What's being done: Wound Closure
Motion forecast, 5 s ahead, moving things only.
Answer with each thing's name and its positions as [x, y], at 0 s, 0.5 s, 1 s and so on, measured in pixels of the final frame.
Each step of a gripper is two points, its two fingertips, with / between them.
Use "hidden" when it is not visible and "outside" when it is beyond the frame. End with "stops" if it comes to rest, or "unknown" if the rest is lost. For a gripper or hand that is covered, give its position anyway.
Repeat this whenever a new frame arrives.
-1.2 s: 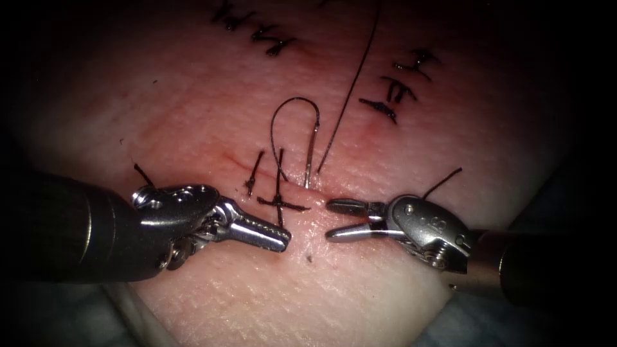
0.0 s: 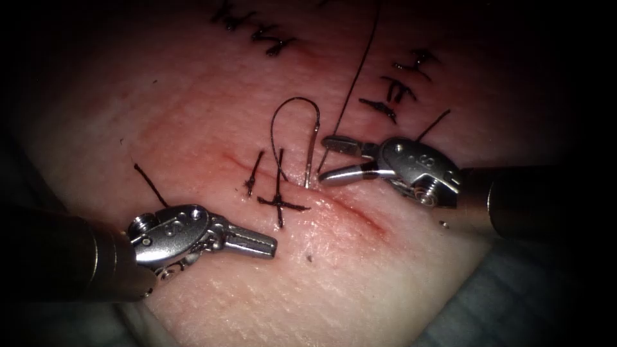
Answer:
curved suture needle: [310, 192] [310, 194] [309, 197] [316, 186] [320, 190] [317, 207] [311, 220] [305, 232] [304, 233] [307, 227] [310, 221]
black suture thread: [319, 107] [319, 108] [318, 109] [325, 106] [334, 113] [334, 120] [330, 128] [326, 136] [325, 137] [327, 131] [329, 126]
left gripper: [277, 243]/[274, 255] [272, 249]/[270, 261] [270, 254]/[268, 265] [275, 259]/[273, 272] [281, 261]/[280, 274] [279, 261]/[277, 274] [278, 259]/[276, 271] [277, 258]/[275, 270] [276, 256]/[274, 268] stops
right gripper: [321, 142]/[319, 178] [310, 140]/[309, 165] [291, 145]/[290, 156] [304, 141]/[301, 148] [312, 158]/[311, 162] [309, 179]/[309, 183] [305, 194]/[305, 197] [302, 205]/[302, 209] [307, 196]/[305, 205] [319, 173]/[313, 190] [330, 149]/[321, 175]

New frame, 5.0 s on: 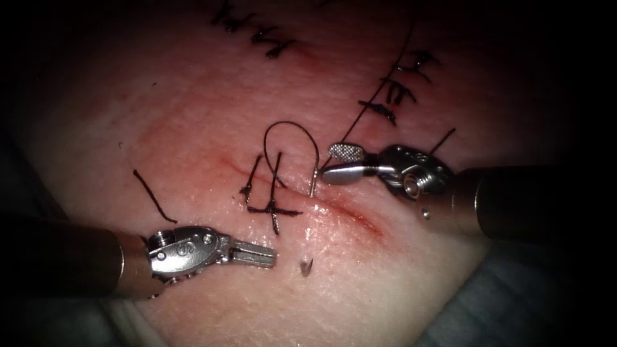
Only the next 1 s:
left gripper: [276, 253]/[273, 265] [275, 249]/[273, 267] [289, 238]/[285, 285]
right gripper: [330, 149]/[321, 175] [336, 135]/[331, 173] [329, 131]/[325, 173]

